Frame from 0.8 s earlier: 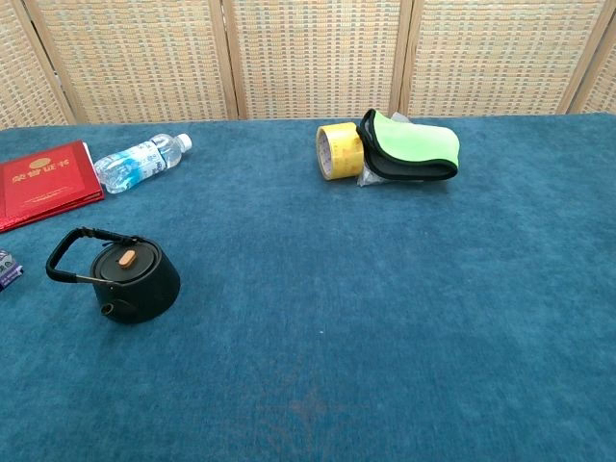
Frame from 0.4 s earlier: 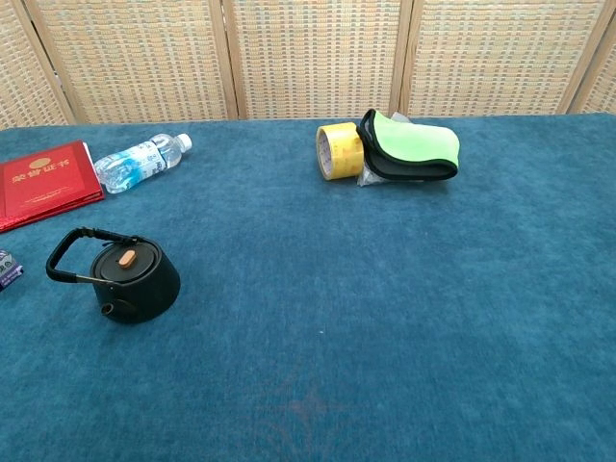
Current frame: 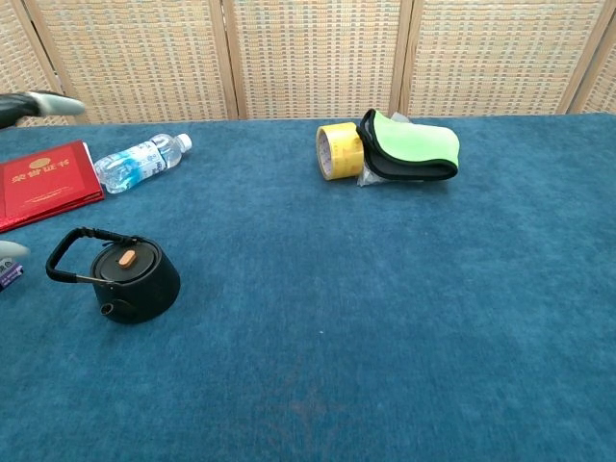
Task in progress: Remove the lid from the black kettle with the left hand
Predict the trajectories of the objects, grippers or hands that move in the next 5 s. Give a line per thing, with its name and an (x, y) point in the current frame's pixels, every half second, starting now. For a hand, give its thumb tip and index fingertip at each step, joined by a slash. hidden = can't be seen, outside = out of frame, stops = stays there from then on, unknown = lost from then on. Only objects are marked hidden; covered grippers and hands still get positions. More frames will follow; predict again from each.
black kettle: (129, 278) (129, 278) (129, 278) (124, 258) (119, 242) stops
black kettle lid with wooden knob: (126, 262) (126, 262) (126, 262) (119, 243) (114, 228) (114, 228) (114, 228) (114, 228) (114, 229) (121, 201) (168, 219)
left robot hand: (28, 251)/(85, 108) (158, 287)/(221, 169) (141, 305)/(197, 197) (108, 271)/(158, 166) (85, 234)/(124, 148) (97, 200)/(116, 181) (106, 217)/(118, 203) (114, 229)/(122, 218) (115, 231)/(120, 222) (119, 200)/(123, 191) (164, 218)/(169, 209)

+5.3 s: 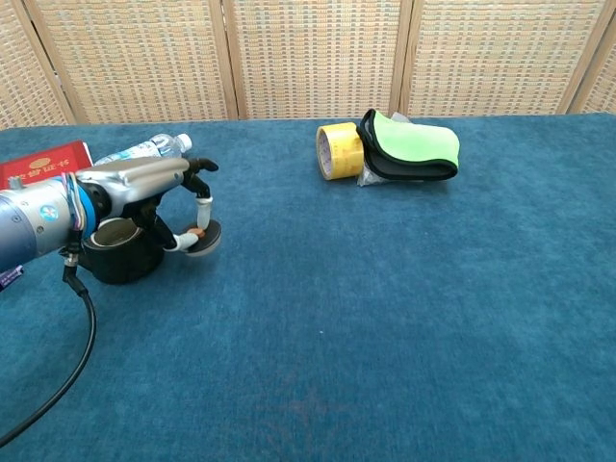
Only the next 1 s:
black kettle lid with wooden knob: (201, 238) (200, 264) (200, 264)
left robot hand: (197, 238)/(202, 228) (191, 254)/(226, 170) (30, 173)/(54, 52)

